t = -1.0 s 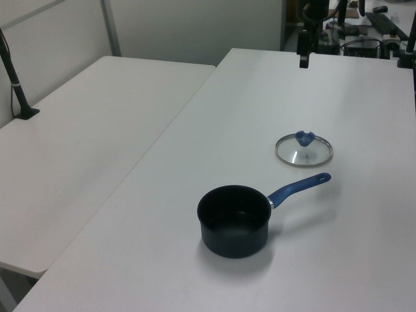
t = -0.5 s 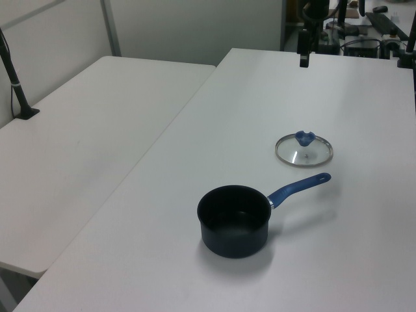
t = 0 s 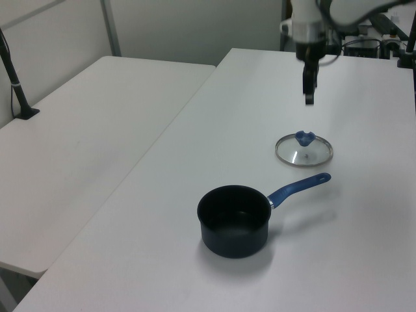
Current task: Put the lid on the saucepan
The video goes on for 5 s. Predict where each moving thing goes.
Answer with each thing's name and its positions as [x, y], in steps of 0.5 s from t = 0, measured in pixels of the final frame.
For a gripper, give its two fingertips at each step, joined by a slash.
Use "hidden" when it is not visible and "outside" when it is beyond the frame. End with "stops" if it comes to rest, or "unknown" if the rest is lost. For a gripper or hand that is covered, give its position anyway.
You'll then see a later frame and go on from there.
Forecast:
glass lid with blue knob: [304, 149] [304, 149] [304, 149] [304, 149] [296, 143] [272, 121] [253, 153] [237, 188] [237, 199] [238, 209] [238, 209]
gripper: [313, 87]/[310, 103] [309, 124]/[306, 140] [305, 130]/[303, 144] [306, 133]/[304, 145] [306, 134]/[304, 145] [278, 106]/[276, 116] [258, 135]/[257, 147] [243, 168]/[244, 182] [242, 179]/[242, 194] [244, 185]/[244, 204] [250, 135]/[247, 154]

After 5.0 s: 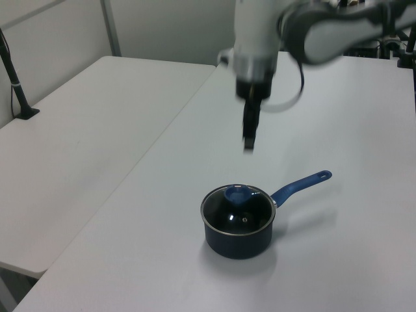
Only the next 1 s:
gripper: [252, 130]/[249, 150] [306, 49]/[298, 61] [318, 47]/[309, 59]

